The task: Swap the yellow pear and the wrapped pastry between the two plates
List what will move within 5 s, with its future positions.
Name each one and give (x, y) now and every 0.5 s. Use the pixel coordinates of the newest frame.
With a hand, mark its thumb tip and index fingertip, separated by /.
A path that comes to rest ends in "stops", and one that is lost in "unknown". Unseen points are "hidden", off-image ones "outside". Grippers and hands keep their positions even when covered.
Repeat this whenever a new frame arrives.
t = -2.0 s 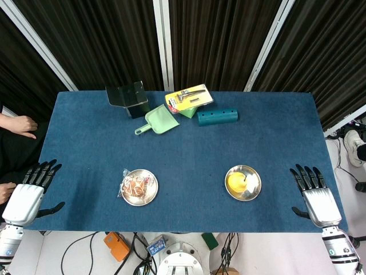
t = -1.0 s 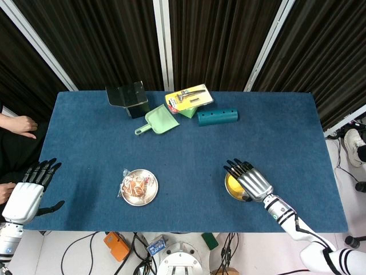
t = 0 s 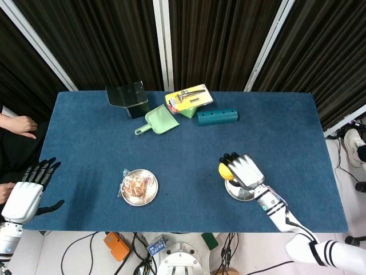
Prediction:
yellow pear: (228, 171) (192, 164) (190, 164) (190, 164) (190, 164) (190, 164) (190, 164) (190, 164) (190, 164) (190, 164) hidden
pastry in clear wrapper: (136, 186) (136, 186) (136, 186) (136, 186) (136, 186) (135, 187) (135, 189) (145, 191) (191, 203) (204, 195) (204, 195)
left robot hand: (64, 201)/(61, 163) (64, 200)/(60, 162) (67, 202)/(65, 164) (86, 206)/(88, 168) (128, 208)/(138, 176) (140, 203)/(151, 176) (144, 198)/(145, 180) (156, 196)/(155, 183) (201, 209)/(203, 193) (209, 206)/(222, 182) (208, 185)/(219, 156)
right robot hand: (230, 181)/(220, 160) (195, 175)/(181, 152) (199, 178)/(180, 151) (234, 188)/(217, 155) (286, 206)/(282, 170) (295, 210)/(294, 173) (295, 210)/(293, 172) (295, 210)/(293, 172) (296, 209)/(293, 171) stops

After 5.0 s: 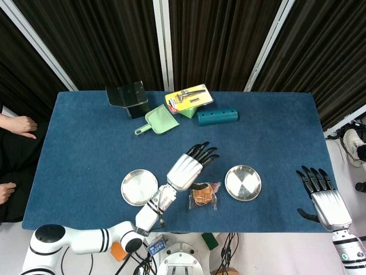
yellow pear: hidden (190, 164) (192, 162) (186, 166) (147, 174) (141, 183) stops
pastry in clear wrapper: (204, 195) (204, 195) (204, 195) (204, 195) (204, 195) (204, 195) (204, 195) (204, 195) (205, 195) (212, 193) (237, 182)
left robot hand: (208, 185)/(219, 156) (191, 179)/(202, 149) (190, 174)/(197, 152) (183, 178)/(191, 155) (148, 185)/(153, 163) (141, 195)/(146, 173) (137, 199)/(151, 169) (101, 202)/(106, 169) (88, 204)/(91, 169) (87, 203)/(91, 168) (85, 201)/(89, 166)
right robot hand: (297, 209)/(296, 171) (297, 209)/(297, 170) (299, 208)/(298, 170) (298, 208)/(298, 169) (297, 210)/(296, 172) (296, 210)/(294, 172) (289, 210)/(285, 172) (234, 211)/(214, 181) (201, 209)/(180, 184) (207, 199)/(197, 182) (231, 186)/(222, 166)

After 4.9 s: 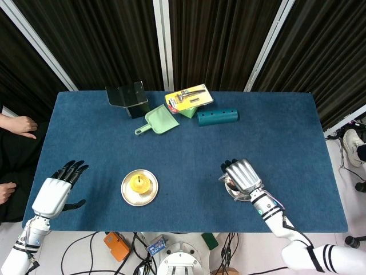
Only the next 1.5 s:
pastry in clear wrapper: (236, 182) (243, 183) (248, 184) (248, 184)
left robot hand: (85, 201)/(89, 166) (86, 202)/(89, 167) (79, 203)/(80, 168) (60, 211)/(54, 172)
right robot hand: (229, 184)/(221, 167) (239, 191)/(225, 163) (255, 200)/(243, 165) (297, 212)/(299, 173)

